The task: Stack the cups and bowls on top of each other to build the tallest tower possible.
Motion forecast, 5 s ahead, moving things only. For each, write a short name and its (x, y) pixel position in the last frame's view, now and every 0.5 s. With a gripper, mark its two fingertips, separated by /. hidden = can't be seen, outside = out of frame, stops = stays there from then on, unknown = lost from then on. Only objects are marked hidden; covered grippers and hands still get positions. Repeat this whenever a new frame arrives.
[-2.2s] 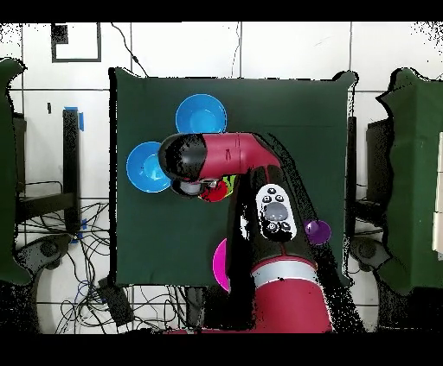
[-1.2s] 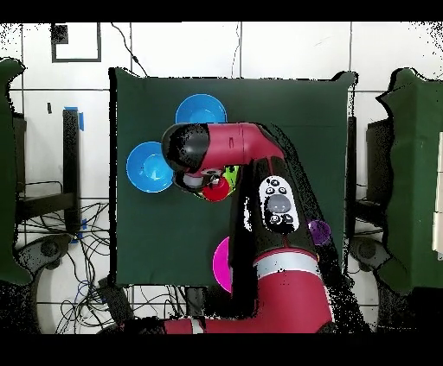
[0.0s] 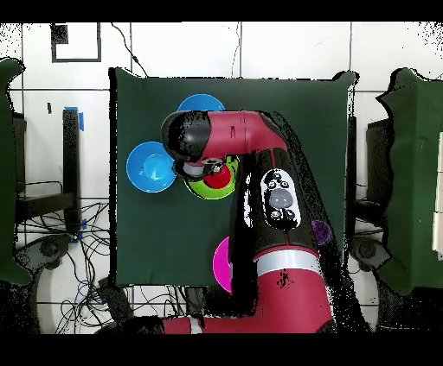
gripper: (206, 170)/(206, 170) (204, 172)/(204, 172) (204, 177)/(204, 177) (205, 178)/(205, 178) (208, 179)/(208, 179) (208, 179)/(208, 179) (206, 178)/(206, 178) (204, 178)/(204, 178) (204, 178)/(204, 178) (195, 176)/(209, 178) (194, 176)/(208, 178)

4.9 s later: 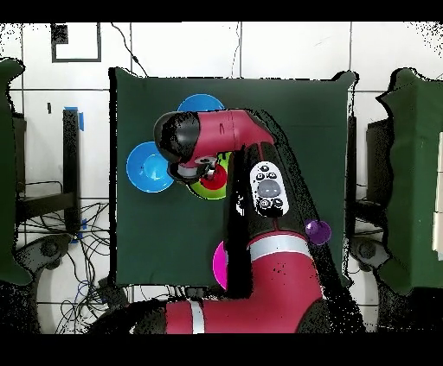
gripper: (194, 176)/(208, 178) (193, 176)/(207, 178) (190, 171)/(204, 173) (188, 162)/(203, 163) (187, 157)/(202, 157) (186, 156)/(201, 157) (176, 151)/(192, 153) (160, 152)/(176, 157) (150, 162)/(163, 170) (156, 159)/(169, 167) (146, 169)/(159, 175)

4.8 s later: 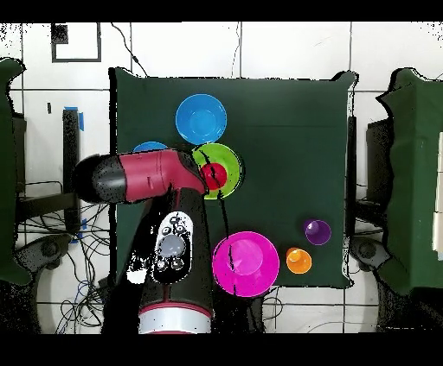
gripper: (152, 166)/(165, 173) (141, 169)/(155, 175) (140, 167)/(154, 173) (142, 166)/(154, 172) (132, 168)/(144, 173) (132, 168)/(144, 173) (134, 171)/(146, 176) (135, 172)/(147, 176) (132, 166)/(144, 170) (128, 156)/(140, 161) (127, 154)/(139, 158)

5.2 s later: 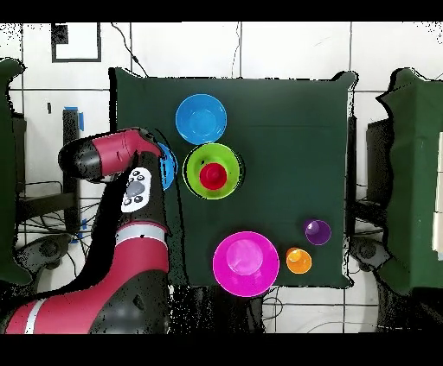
blue bowl: (152, 166) (152, 166) (152, 166) (156, 168) (158, 169) (158, 178) (155, 191) (153, 191) (154, 190) (154, 191) (164, 186)
gripper: (125, 156)/(137, 160) (124, 162)/(136, 166) (131, 162)/(138, 165) (137, 160)/(137, 160) (139, 162)/(139, 162) (139, 177)/(139, 177) (133, 186)/(133, 186) (133, 180)/(133, 180) (132, 181)/(132, 181) (135, 176)/(135, 176) (152, 167)/(152, 167)

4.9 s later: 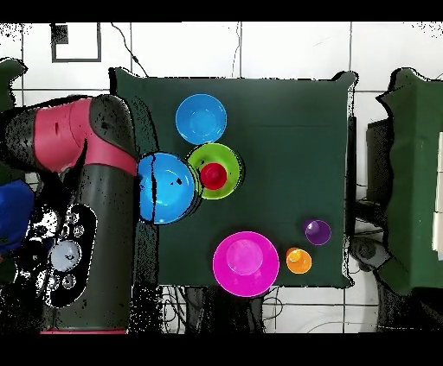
blue bowl: (159, 188) (181, 175) (189, 157) (188, 142) (195, 139) (202, 144) (202, 153) (203, 157) (204, 158) (208, 164) (214, 167)
gripper: (140, 173)/(140, 173) (160, 161)/(160, 161) (167, 140)/(167, 140) (165, 123)/(165, 123) (172, 116)/(172, 116) (180, 120)/(180, 120) (179, 129)/(179, 129) (180, 137)/(180, 137) (181, 137)/(181, 137) (185, 144)/(185, 144) (195, 146)/(195, 146)

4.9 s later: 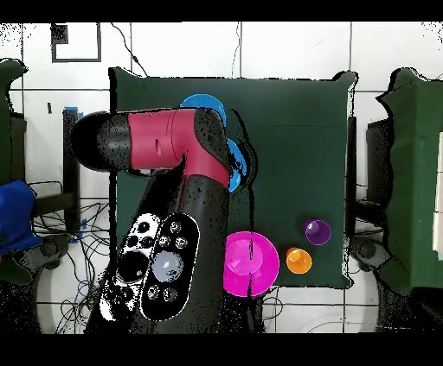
blue bowl: (214, 166) (215, 169) (216, 170) (215, 171) (216, 170) (216, 170) (213, 174) (211, 176) stops
gripper: (195, 145)/(195, 145) (196, 148)/(196, 148) (196, 151)/(196, 151) (194, 153)/(194, 153) (197, 150)/(197, 150) (199, 150)/(199, 150) (198, 157)/(198, 157) (195, 160)/(195, 160) (193, 159)/(193, 159) (190, 160)/(190, 160) (191, 163)/(191, 163)

